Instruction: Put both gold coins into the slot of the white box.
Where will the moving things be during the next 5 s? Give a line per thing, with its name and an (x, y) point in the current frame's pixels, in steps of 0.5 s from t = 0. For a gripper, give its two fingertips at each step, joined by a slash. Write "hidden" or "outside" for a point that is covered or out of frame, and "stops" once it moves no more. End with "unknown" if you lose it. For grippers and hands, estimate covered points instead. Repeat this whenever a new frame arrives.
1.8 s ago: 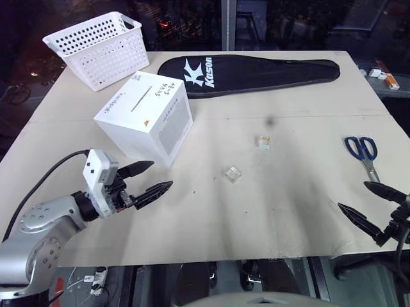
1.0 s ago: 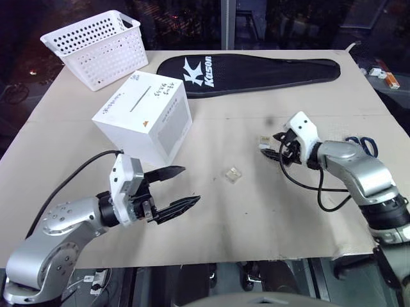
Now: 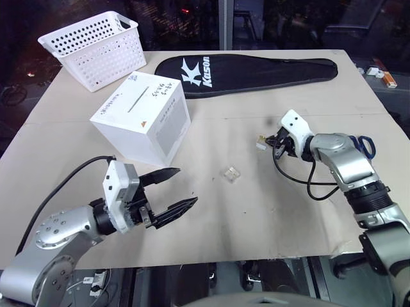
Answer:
gold coin: (263, 139) (266, 138) (264, 138) (264, 138) (264, 137) (253, 128) (230, 138) (224, 140) (222, 142) (223, 143) (223, 138)
left gripper: (181, 169)/(198, 198) (177, 166)/(195, 193) (184, 153)/(202, 177) (185, 156)/(202, 180) (185, 158)/(202, 183) (189, 148)/(205, 171) (208, 137)/(219, 153) (216, 138)/(221, 147) (218, 140)/(224, 148) (221, 143)/(225, 147) (219, 140)/(222, 143)
right gripper: (265, 139)/(265, 141) (267, 130)/(266, 133) (268, 126)/(261, 135) (266, 130)/(261, 135) (263, 134)/(262, 136) (253, 125)/(252, 128) (232, 135)/(230, 139) (227, 135)/(225, 140) (224, 138)/(222, 143) (226, 139)/(223, 144) (229, 137)/(223, 157)

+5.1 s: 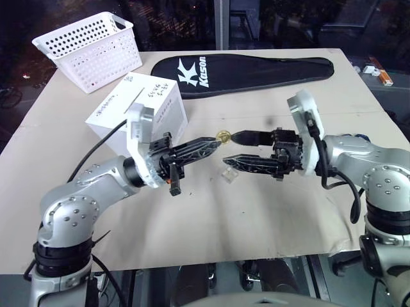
gold coin: (223, 137) (152, 84) (128, 88) (129, 97) (130, 97) (130, 97) (130, 96) (131, 95) (131, 94) (130, 93) hidden
left gripper: (218, 139)/(222, 142) (151, 89)/(152, 91) (126, 90)/(129, 92) (131, 100)/(133, 102) (131, 100)/(134, 102) (131, 100)/(134, 102) (132, 99)/(134, 102) (133, 98)/(135, 101) (133, 97)/(135, 100) (132, 97)/(135, 99) (132, 90)/(143, 95)
right gripper: (230, 137)/(222, 160) (254, 95)/(238, 132) (243, 84)/(231, 123) (243, 88)/(231, 128) (243, 90)/(231, 128) (243, 91)/(231, 129) (242, 92)/(230, 131) (241, 93)/(229, 132) (241, 93)/(229, 132) (241, 93)/(229, 132) (240, 98)/(227, 136)

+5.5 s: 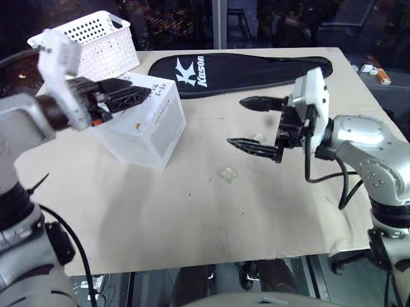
gold coin: (231, 172) (231, 172) (231, 172) (231, 171) (230, 167) (220, 153) (209, 140) (208, 140) (207, 135) (142, 86) (135, 90)
left gripper: (133, 82)/(152, 90) (157, 132)/(172, 156) (168, 167)/(183, 199) (169, 167)/(184, 198) (174, 163)/(189, 192) (189, 151)/(199, 170) (203, 139)/(209, 148) (207, 141)/(210, 145) (204, 136)/(207, 139) (140, 87)/(142, 89) (135, 91)/(137, 93)
right gripper: (239, 102)/(226, 139) (232, 146)/(221, 171) (231, 162)/(223, 174) (231, 165)/(227, 172) (230, 164)/(229, 167) (221, 149)/(219, 154) (212, 135)/(209, 141) (211, 135)/(209, 141) (211, 130)/(207, 143) (244, 101)/(236, 134) (254, 89)/(242, 127)

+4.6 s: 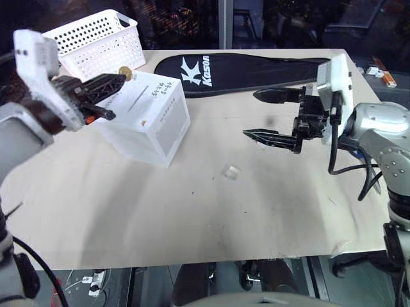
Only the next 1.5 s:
gold coin: (126, 74) (135, 92) (134, 97) hidden
left gripper: (124, 75)/(126, 77) (135, 93)/(137, 95) (148, 95)/(155, 101) (168, 91)/(181, 102)
right gripper: (252, 94)/(243, 132) (253, 90)/(241, 128) (255, 95)/(243, 133) (262, 99)/(249, 137)

